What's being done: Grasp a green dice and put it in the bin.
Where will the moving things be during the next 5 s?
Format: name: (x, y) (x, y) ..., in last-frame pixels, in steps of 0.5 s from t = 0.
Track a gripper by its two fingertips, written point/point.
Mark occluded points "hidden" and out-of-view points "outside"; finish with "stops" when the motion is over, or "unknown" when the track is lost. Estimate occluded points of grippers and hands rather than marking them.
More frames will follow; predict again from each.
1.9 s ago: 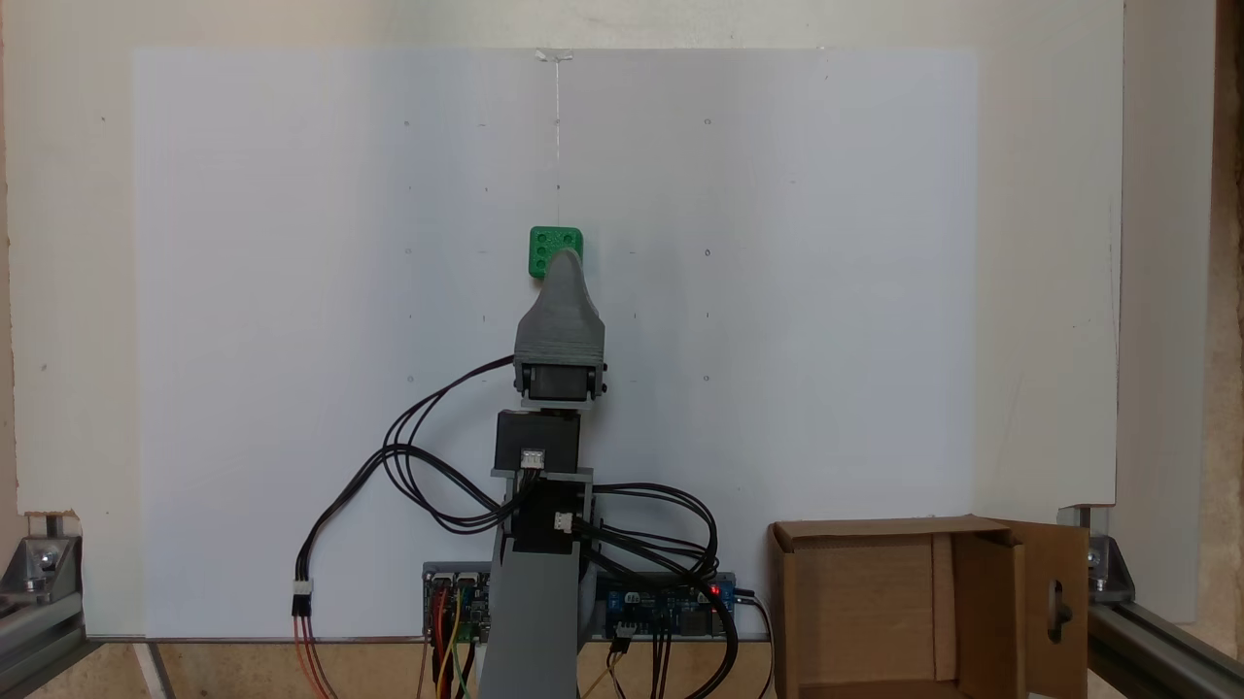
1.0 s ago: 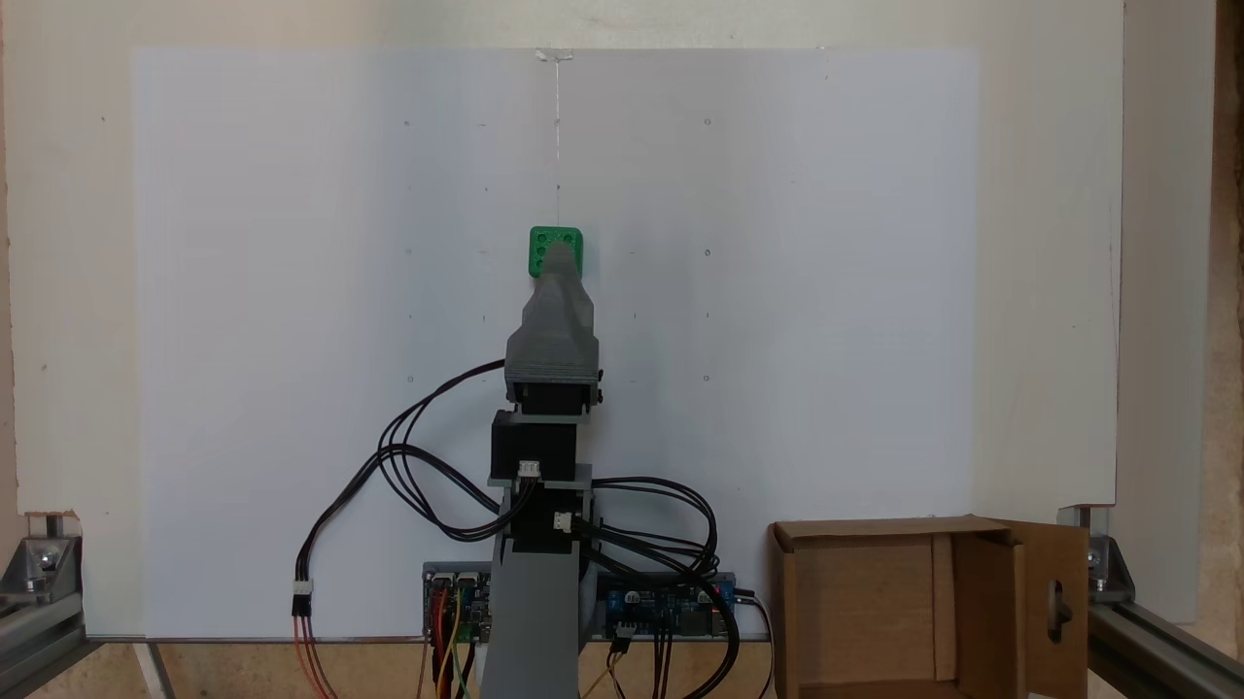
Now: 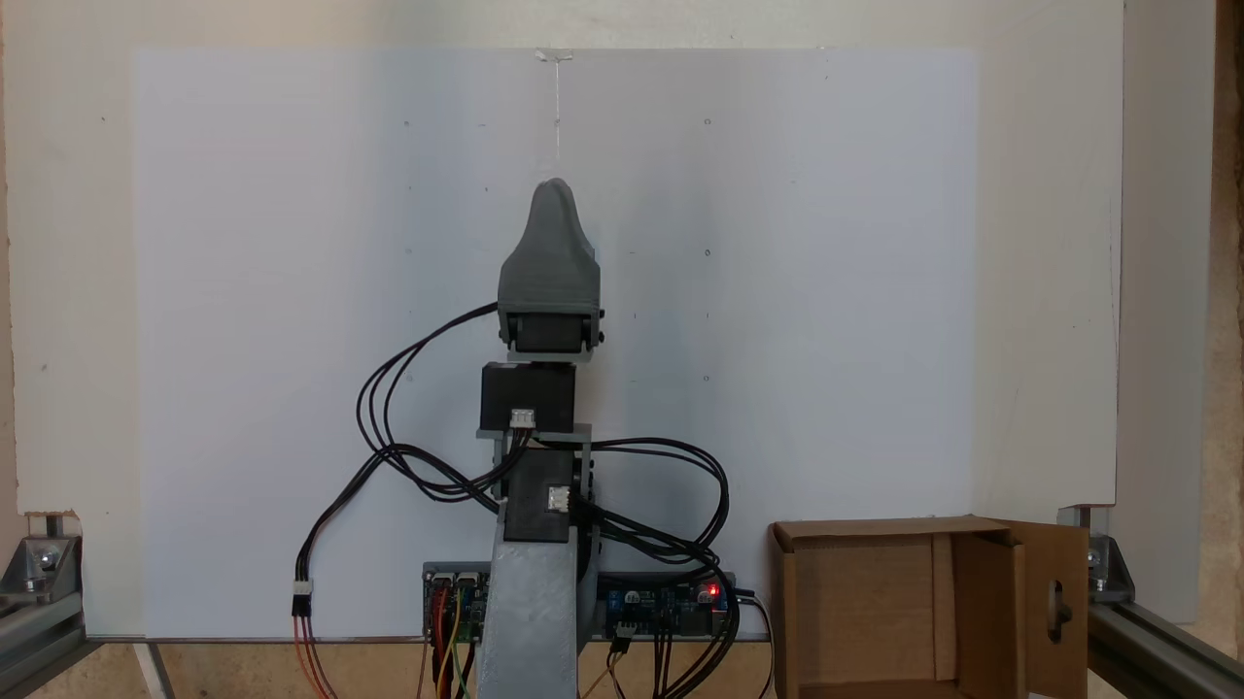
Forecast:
gripper: (541, 194)/(546, 186) (523, 154)/(529, 208) (560, 203)/(551, 285) (559, 176)/(550, 259) (553, 175)/(544, 257) (556, 172)/(547, 250) (557, 170)/(548, 248) (562, 179)/(552, 255) (563, 180)/(554, 254) (562, 187)/(553, 257) (562, 191)/(554, 258)

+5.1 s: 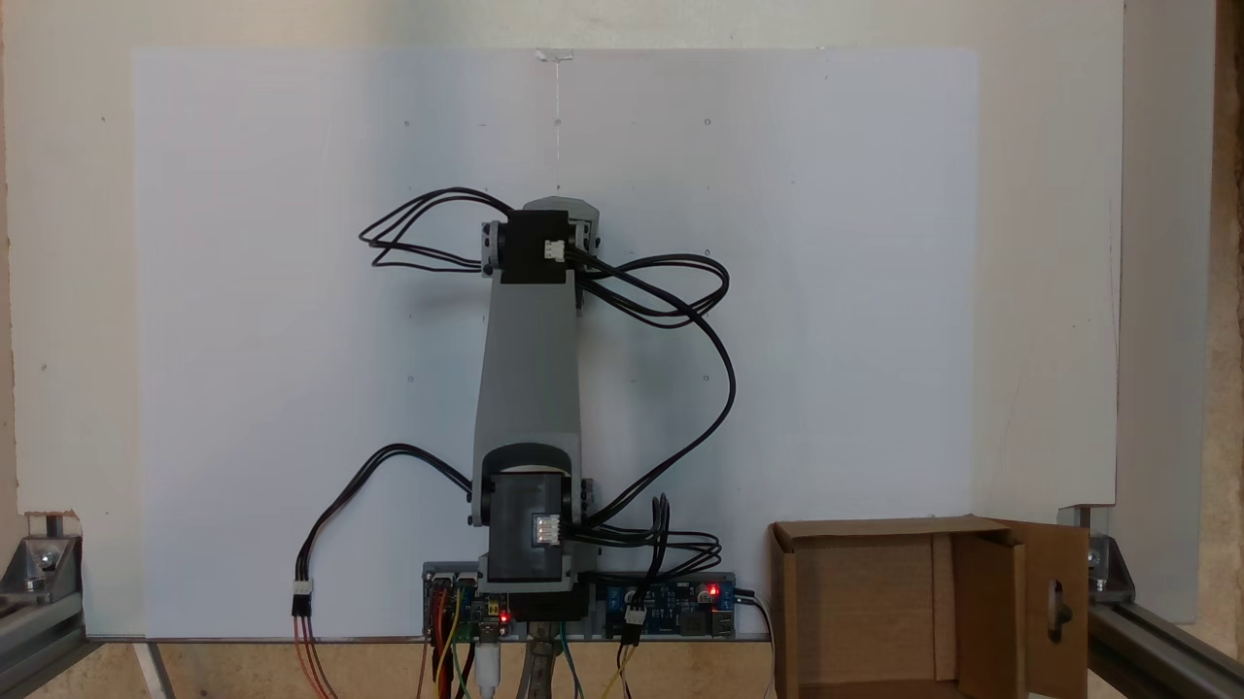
green dice: hidden hidden hidden hidden hidden (820, 458) (846, 604) (883, 614) hidden (919, 623) (919, 623)
gripper: (563, 191)/(554, 258) (567, 192)/(558, 257) (565, 212)/(560, 247) (556, 187)/(551, 229) (631, 206)/(615, 249) (892, 452)/(849, 469) (904, 609)/(863, 611) (971, 628)/(928, 627) (1046, 652)/(953, 643) (1063, 348)/(954, 369) (578, 147)/(569, 223)

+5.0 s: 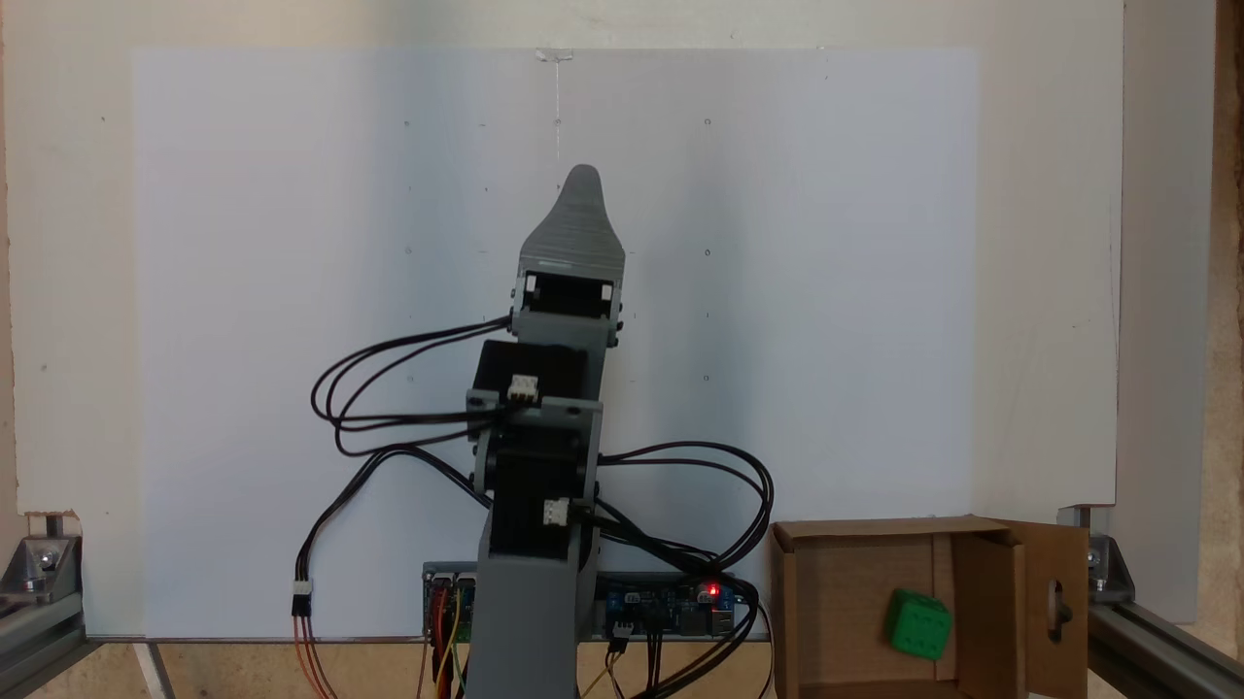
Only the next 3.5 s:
gripper: (578, 147)/(569, 223) (570, 150)/(565, 199) (570, 143)/(567, 175) (572, 169)/(569, 198) (567, 219)/(565, 235) (569, 234)/(567, 247) stops

